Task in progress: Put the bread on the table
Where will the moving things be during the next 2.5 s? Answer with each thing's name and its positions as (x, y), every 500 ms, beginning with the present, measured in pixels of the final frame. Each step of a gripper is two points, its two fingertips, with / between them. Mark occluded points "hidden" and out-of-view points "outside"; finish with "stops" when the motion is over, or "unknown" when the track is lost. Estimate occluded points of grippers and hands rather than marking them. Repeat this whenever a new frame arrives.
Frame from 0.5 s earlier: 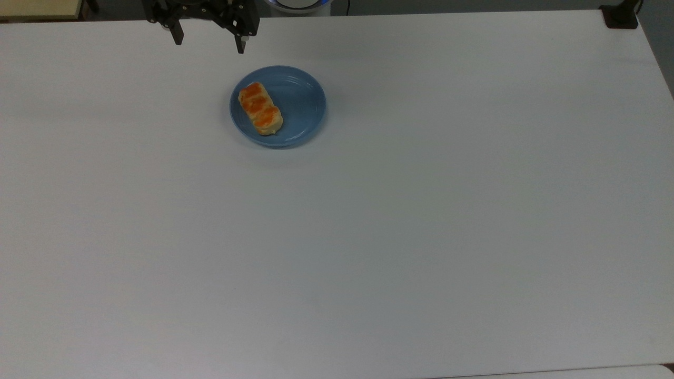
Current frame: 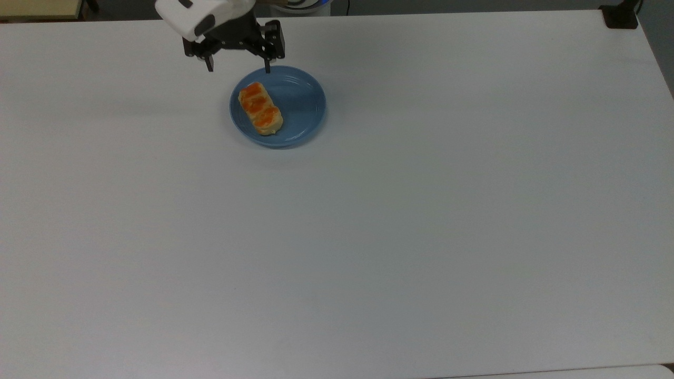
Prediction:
toasted bread roll: (260, 108) (260, 108) (259, 112) (260, 117) (263, 151) (272, 188)
gripper: (215, 69)/(266, 70) (234, 95)/(279, 92) (237, 117)/(277, 113) (248, 122)/(265, 121) (247, 143)/(272, 142) (255, 187)/(293, 187)

